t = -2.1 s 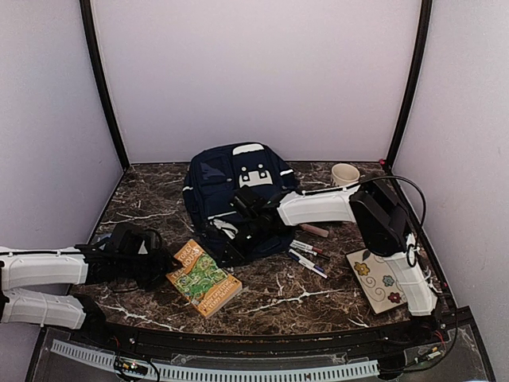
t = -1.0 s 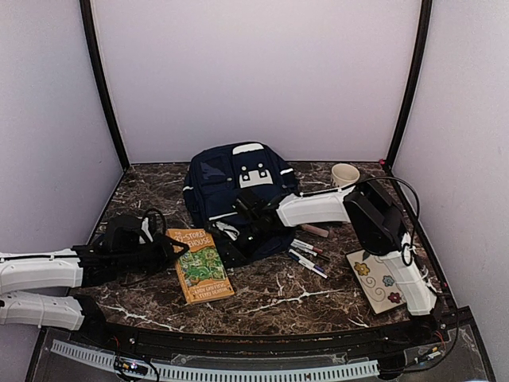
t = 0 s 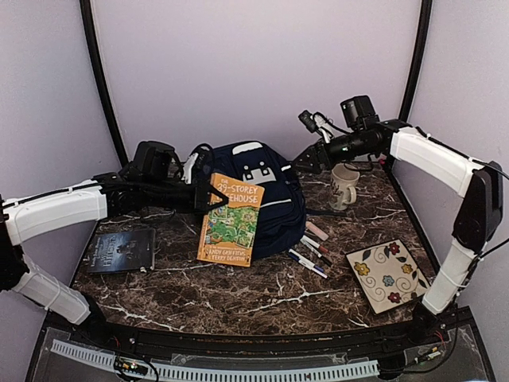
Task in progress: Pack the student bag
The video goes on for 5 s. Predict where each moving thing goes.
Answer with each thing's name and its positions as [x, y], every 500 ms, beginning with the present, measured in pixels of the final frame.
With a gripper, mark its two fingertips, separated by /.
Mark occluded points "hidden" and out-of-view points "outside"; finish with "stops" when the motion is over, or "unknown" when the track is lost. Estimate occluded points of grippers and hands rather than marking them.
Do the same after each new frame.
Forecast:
orange paperback book: [231, 220] [252, 210] [256, 211] [255, 210] [256, 205] [256, 193] [266, 176] [289, 155] [332, 152] [343, 161] [340, 164]
robot's left gripper: [222, 201]/[227, 200] [245, 191]/[248, 190] [249, 190]/[251, 189] [246, 189]/[250, 189] [249, 187]/[250, 186] [243, 172]/[244, 171] [241, 169]/[243, 167] [234, 175]/[246, 176] [271, 202]/[280, 212] [272, 221]/[280, 230] [272, 224]/[275, 227]
robot's right gripper: [290, 167]/[301, 158] [274, 172]/[278, 164] [276, 191]/[273, 188] [273, 189]/[272, 188] [270, 186]/[269, 184] [271, 195]/[269, 196] [272, 188]/[271, 189] [302, 159]/[303, 160] [350, 162]/[353, 162] [353, 167]/[356, 167] [353, 170]/[355, 170]

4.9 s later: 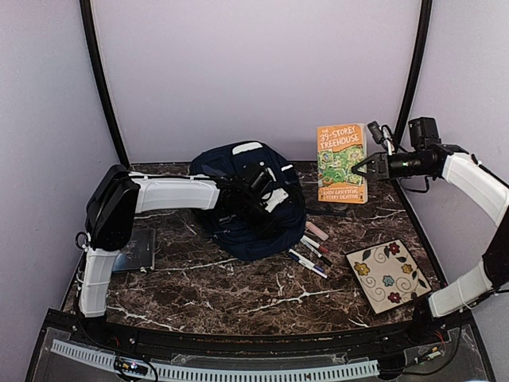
orange paperback book: [342, 163] [336, 165] [306, 196] [286, 227] [269, 235] [248, 228] [237, 214] [239, 213] [239, 217] stops
navy blue backpack: [247, 200] [248, 200] [242, 196] [241, 196] [238, 196] [236, 198] [236, 202] [236, 203] [238, 207] stops
robot's left gripper: [272, 225]/[277, 231] [272, 214]/[273, 215] [252, 170]/[253, 171] [247, 169]/[249, 169] [243, 166]/[245, 167] [237, 165]/[239, 166] [240, 170]/[242, 170] [239, 175]/[241, 176] [231, 179]/[233, 179] [233, 179]/[235, 179] [235, 180]/[236, 181]
robot's right gripper: [353, 169]/[355, 169] [346, 169]/[348, 170] [318, 199]/[320, 200] [302, 232]/[304, 233] [277, 237]/[279, 239] [258, 226]/[260, 230] [248, 210]/[250, 214] [249, 214]/[255, 220] [255, 225]/[267, 227] [263, 245]/[269, 240] [249, 245]/[252, 229]

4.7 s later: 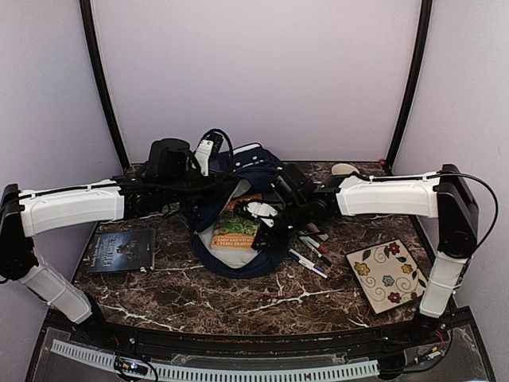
orange paperback book: [239, 220] [240, 216] [240, 211] [240, 206] [241, 203] [242, 200] [241, 200] hidden hidden hidden hidden
robot's left gripper: [234, 180]/[236, 180] [235, 181]/[236, 182] [235, 182]/[237, 182] [236, 184]/[238, 184] [237, 186]/[239, 187] [237, 187]/[239, 188] [241, 188]/[243, 188] [253, 204]/[255, 205] [178, 183]/[202, 180] [93, 227]/[118, 213] [82, 239]/[103, 225]
robot's right gripper: [254, 247]/[256, 240] [245, 255]/[246, 237] [246, 250]/[246, 231] [249, 226]/[250, 212] [249, 222]/[249, 210] [252, 216]/[253, 204] [253, 236]/[254, 218] [262, 279]/[260, 264] [258, 284]/[257, 270] stops

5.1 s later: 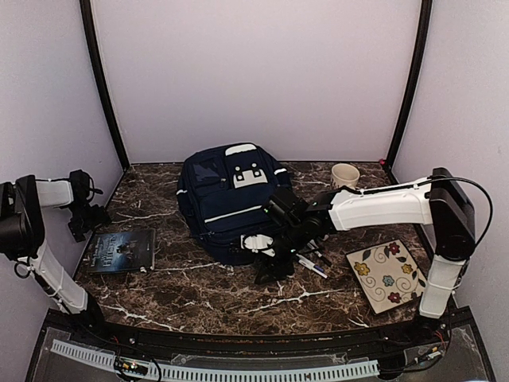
dark blue Wuthering Heights book: [122, 251] [133, 254] [150, 264] [151, 275] [151, 275] [154, 277] [174, 282] [191, 288] [193, 290] [195, 287] [196, 282]
robot's left gripper: [85, 239]/[106, 226] [100, 241]/[118, 231] [140, 233]/[158, 228] [140, 234]/[162, 229] [117, 254]/[138, 242] [126, 262]/[142, 251] [152, 266]/[167, 255] [159, 281]/[176, 271] [150, 301]/[169, 291] [166, 300]/[179, 285] [170, 291]/[181, 278]
robot's right gripper: [257, 283]/[256, 268] [257, 283]/[256, 268] [258, 287]/[257, 272] [242, 273]/[243, 258] [206, 264]/[210, 251] [193, 280]/[198, 270] [197, 283]/[202, 273] [207, 276]/[213, 269] [209, 275]/[215, 269] [211, 276]/[215, 271] [213, 272]/[218, 268]

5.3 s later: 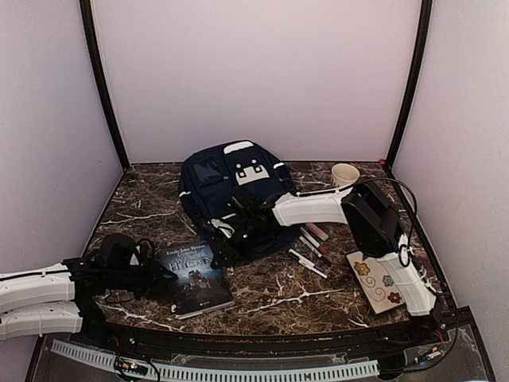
dark blue Wuthering Heights book: [196, 279] [200, 267] [202, 248] [212, 220] [232, 187] [251, 161] [256, 161] [257, 164] [258, 177] stops
robot's left gripper: [171, 284]/[178, 276] [185, 258]/[189, 251] [180, 254]/[185, 249] [189, 209]/[194, 206] [215, 177]/[220, 175] [231, 158]/[233, 155] [232, 159]/[233, 155] [231, 163]/[233, 158] [237, 181]/[241, 174] [238, 180]/[241, 171] [239, 171]/[239, 166]
robot's right gripper: [215, 270]/[220, 266] [220, 265]/[225, 262] [221, 268]/[228, 263] [253, 241]/[257, 232] [275, 180]/[279, 180] [273, 175]/[276, 178] [275, 178]/[272, 186] [274, 177]/[273, 181] [275, 187]/[275, 191] stops

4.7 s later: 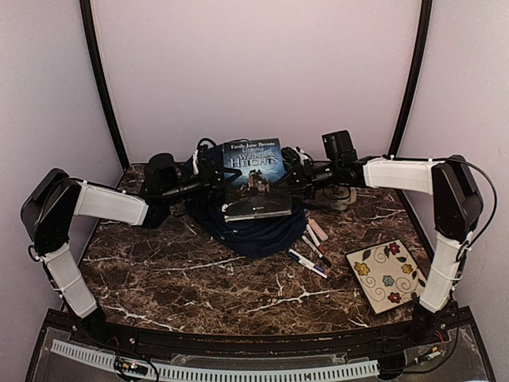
dark blue Wuthering Heights book: [256, 180] [258, 171] [253, 169] [286, 152] [320, 139] [343, 143] [343, 154] [342, 155] [331, 173] [308, 202] [272, 220]
navy blue backpack: [244, 198] [244, 198] [244, 198] [244, 198] [244, 198] [244, 198] [244, 198] [245, 198] [243, 194] [239, 190] [235, 194]
robot's left gripper: [240, 178]/[240, 174] [239, 168]/[239, 164] [235, 167]/[235, 163] [236, 170]/[238, 162] [263, 169]/[273, 169] [281, 214]/[289, 220] [279, 219]/[288, 226] [280, 215]/[281, 216] [262, 162]/[264, 163] [250, 155]/[252, 156] [240, 160]/[242, 161]
robot's right gripper: [272, 190]/[273, 194] [275, 183]/[275, 187] [270, 185]/[270, 192] [279, 184]/[279, 187] [337, 156]/[340, 158] [356, 165]/[359, 166] [355, 174]/[358, 175] [355, 174]/[358, 175] [352, 183]/[354, 185] [327, 222]/[328, 223] [292, 237]/[294, 239]

